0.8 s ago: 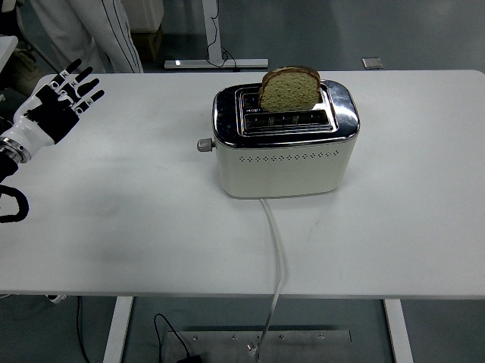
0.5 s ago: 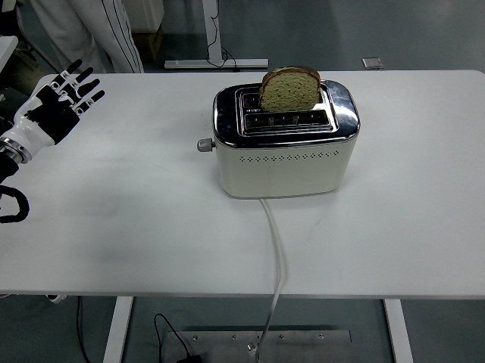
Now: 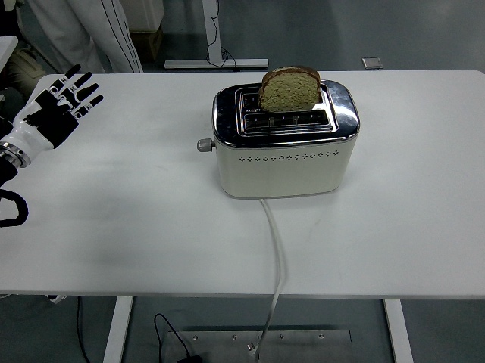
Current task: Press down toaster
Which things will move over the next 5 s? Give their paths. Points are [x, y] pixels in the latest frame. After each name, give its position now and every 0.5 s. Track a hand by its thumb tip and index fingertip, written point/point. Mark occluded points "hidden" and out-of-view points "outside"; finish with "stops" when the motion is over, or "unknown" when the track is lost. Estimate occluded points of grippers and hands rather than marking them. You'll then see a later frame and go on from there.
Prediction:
black and white robot hand: [90, 90]/[79, 66] [88, 89]/[76, 64] [86, 78]/[75, 52] [98, 68]/[90, 27] [128, 88]/[134, 24] [140, 129]/[167, 56] [131, 169]/[169, 102] [137, 188]/[175, 127] [146, 195]/[185, 137] [152, 195]/[190, 139] [157, 196]/[195, 140]

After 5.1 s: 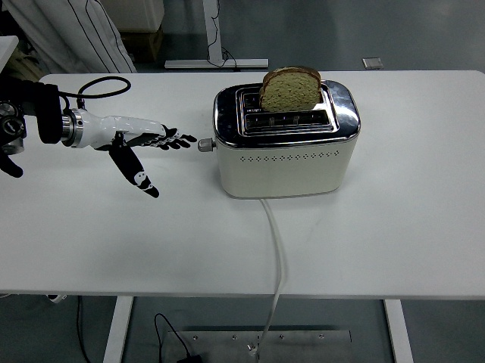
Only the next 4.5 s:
bread slice: [289, 94] [289, 98] [289, 105] [289, 102] stops
black and white robot hand: [158, 196]/[196, 140] [165, 201]/[203, 145] [170, 207]/[206, 152] [169, 210]/[202, 157] [171, 217]/[201, 165] [144, 191]/[171, 137] [154, 119]/[176, 54] [131, 55]/[156, 9] [107, 17]/[107, 0] [84, 28]/[68, 7]

